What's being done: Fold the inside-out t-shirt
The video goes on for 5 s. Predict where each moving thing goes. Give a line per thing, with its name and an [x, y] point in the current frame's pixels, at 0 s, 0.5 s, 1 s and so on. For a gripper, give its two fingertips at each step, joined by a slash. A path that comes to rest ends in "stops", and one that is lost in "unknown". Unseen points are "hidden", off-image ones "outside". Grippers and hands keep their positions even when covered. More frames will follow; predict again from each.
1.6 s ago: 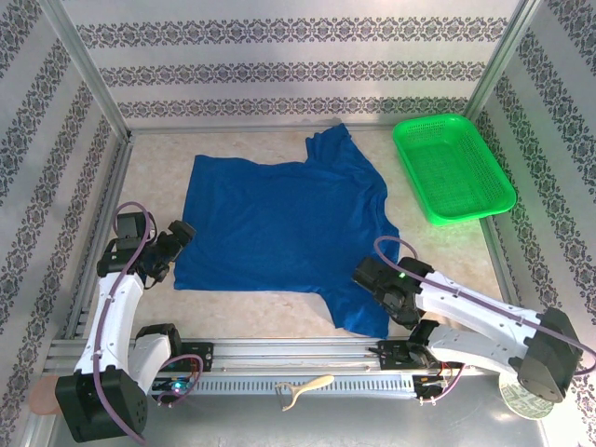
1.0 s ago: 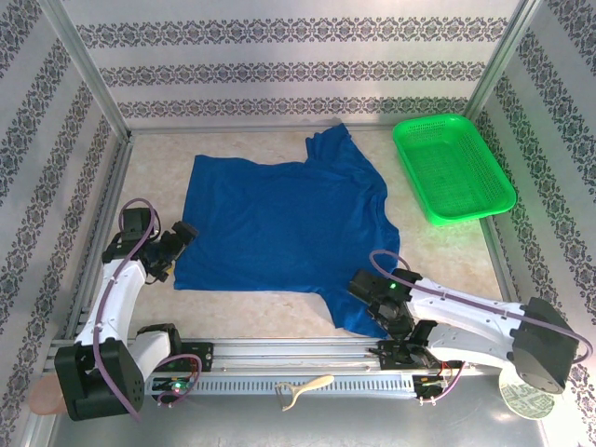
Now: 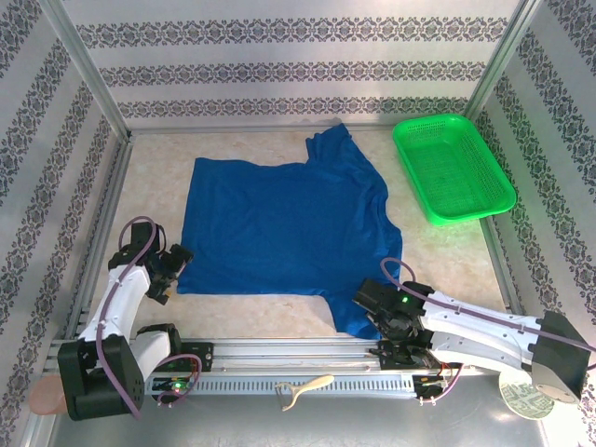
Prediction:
blue t-shirt: [296, 230] [296, 230] [296, 230] [292, 234] [289, 229] [288, 217] [288, 211] [288, 208] stops
robot's left gripper: [171, 290]/[189, 262] [172, 297]/[185, 274] [176, 303]/[187, 284] [179, 301]/[179, 301] [181, 268]/[181, 268] [177, 247]/[177, 247] [175, 236]/[175, 236] [177, 230]/[177, 230] [179, 222]/[179, 222] [170, 220]/[188, 198] [164, 201]/[185, 178]
robot's right gripper: [382, 326]/[382, 327] [382, 326]/[382, 327] [382, 326]/[382, 326] [382, 326]/[382, 326] [361, 289]/[361, 290] [374, 258]/[374, 258] [368, 224]/[368, 224] [365, 207]/[365, 207] [362, 197]/[363, 197] [349, 175]/[360, 186] [342, 227]/[355, 236]

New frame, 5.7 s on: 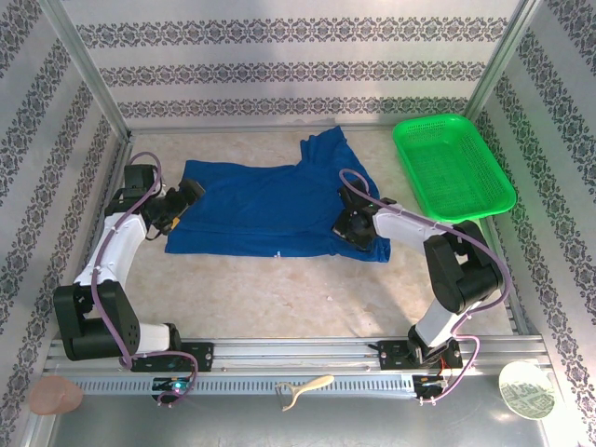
blue t-shirt: [287, 206] [286, 205] [284, 203] [284, 203] [284, 203] [286, 207] [282, 227] stops
robot's left gripper: [179, 218]/[200, 195] [185, 224]/[206, 201] [193, 230]/[214, 209] [193, 231]/[215, 210] [195, 239]/[217, 218] [187, 238]/[209, 217] [180, 265]/[202, 242] [181, 243]/[203, 220] [185, 255]/[207, 233] [183, 228]/[205, 206] [182, 248]/[204, 226]
robot's right gripper: [343, 235]/[344, 235] [328, 188]/[328, 188] [308, 168]/[316, 176] [346, 201]/[361, 212] [363, 242]/[374, 248] [386, 250]/[387, 251] [384, 267]/[392, 275] [353, 224]/[364, 232] [288, 244]/[299, 247] [284, 244]/[295, 248] [254, 253]/[264, 255]

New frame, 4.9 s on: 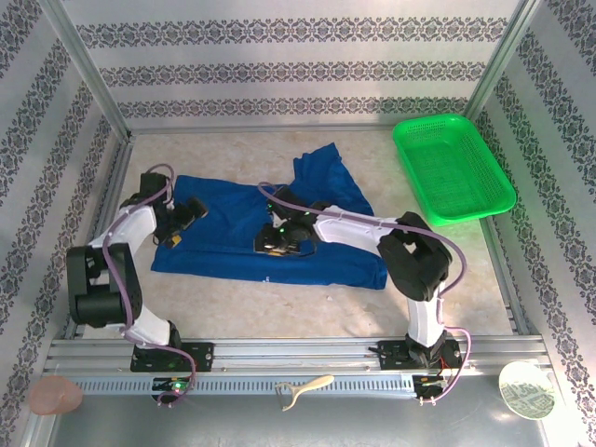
blue t-shirt: [280, 227] [280, 227] [282, 230] [282, 237] [282, 237] [282, 237] [282, 236] [283, 234] [282, 239] [280, 247] [278, 254]
robot's left gripper: [181, 236]/[203, 215] [184, 255]/[205, 233] [184, 258]/[205, 236] [164, 216]/[187, 194] [164, 202]/[190, 188] [166, 198]/[192, 186] [173, 194]/[180, 191] [194, 188]/[194, 188] [177, 196]/[177, 196] [164, 214]/[164, 214] [166, 237]/[168, 234]
robot's right gripper: [259, 249]/[269, 251] [292, 253]/[302, 256] [325, 276]/[335, 281] [331, 193]/[348, 203] [325, 130]/[344, 137] [334, 149]/[351, 158] [330, 154]/[331, 155] [336, 134]/[336, 134] [349, 156]/[350, 156] [363, 200]/[363, 200] [371, 262]/[372, 263]

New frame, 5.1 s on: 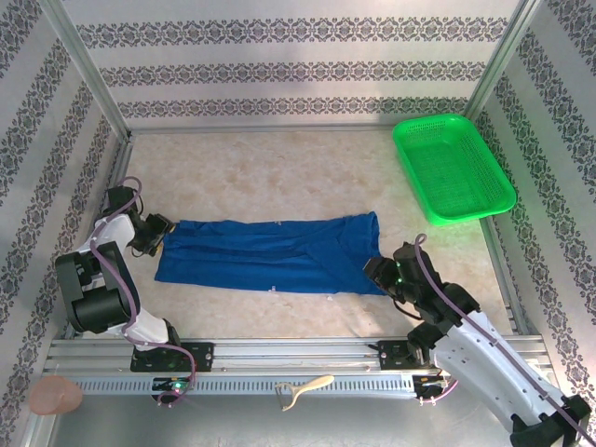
blue t-shirt: [277, 256] [277, 256] [277, 256] [277, 256] [277, 256] [277, 256] [277, 256] [280, 255] [292, 252] [278, 252] [254, 255]
robot's left gripper: [161, 244]/[171, 230] [174, 227]/[193, 205] [186, 239]/[207, 219] [186, 239]/[207, 219] [186, 239]/[207, 219] [184, 230]/[206, 210] [182, 238]/[206, 218] [182, 240]/[206, 221] [208, 244]/[234, 227] [200, 228]/[225, 211] [186, 222]/[207, 202]
robot's right gripper: [369, 266]/[379, 275] [328, 230]/[344, 235] [323, 237]/[333, 238] [329, 238]/[329, 238] [313, 253]/[313, 253] [345, 237]/[368, 246] [357, 246]/[382, 257] [361, 251]/[362, 251] [388, 226]/[388, 226] [316, 223]/[316, 223] [232, 231]/[232, 231]

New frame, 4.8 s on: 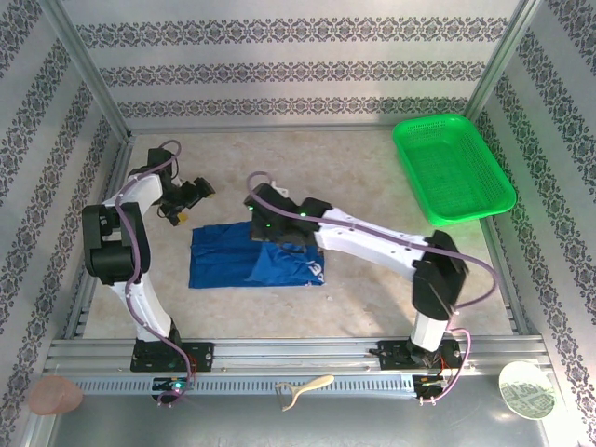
blue t-shirt: [258, 254] [247, 256] [236, 257] [229, 258] [230, 256] [241, 247] [269, 247] [286, 255] [289, 255] [291, 251] [294, 246]
robot's left gripper: [188, 217]/[211, 198] [182, 219]/[202, 198] [180, 219]/[202, 198] [207, 253]/[238, 246] [220, 252]/[220, 252] [182, 271]/[186, 266] [214, 259]/[229, 244] [240, 258]/[258, 248] [231, 204]/[257, 193] [238, 216]/[262, 208] [254, 210]/[254, 210]
robot's right gripper: [261, 228]/[262, 228] [181, 240]/[204, 240] [270, 212]/[291, 218] [266, 225]/[284, 231] [276, 227]/[276, 227] [295, 226]/[295, 226] [320, 236]/[320, 236] [329, 289]/[333, 291] [328, 219]/[347, 227] [308, 217]/[321, 218] [322, 201]/[322, 201]

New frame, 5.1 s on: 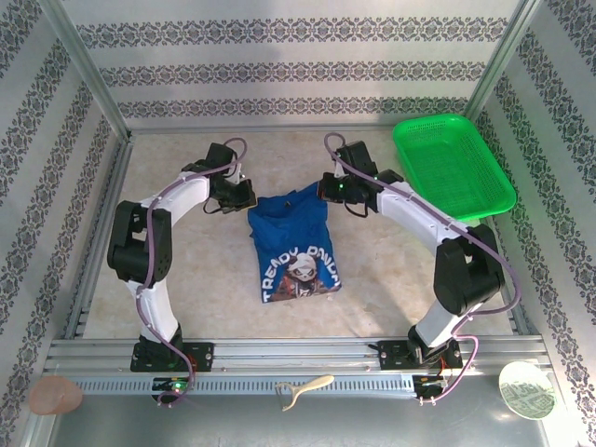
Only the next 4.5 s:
blue t-shirt: [294, 245] [298, 232] [297, 232] [297, 232] [300, 229] [299, 182] [298, 215] [303, 220] stops
robot's left gripper: [253, 205]/[254, 205] [245, 198]/[259, 193] [235, 200]/[260, 189] [255, 205]/[277, 199] [276, 199]/[277, 199] [272, 146]/[274, 145] [282, 184]/[283, 184] [283, 204]/[284, 204] [274, 203]/[290, 201] [283, 192]/[299, 188]
robot's right gripper: [322, 191]/[323, 191] [311, 181]/[327, 186] [311, 178]/[335, 182] [300, 197]/[317, 200] [308, 201]/[309, 202] [307, 147]/[308, 148] [311, 199]/[312, 199] [324, 212]/[324, 213] [336, 208]/[350, 217] [325, 210]/[325, 210]

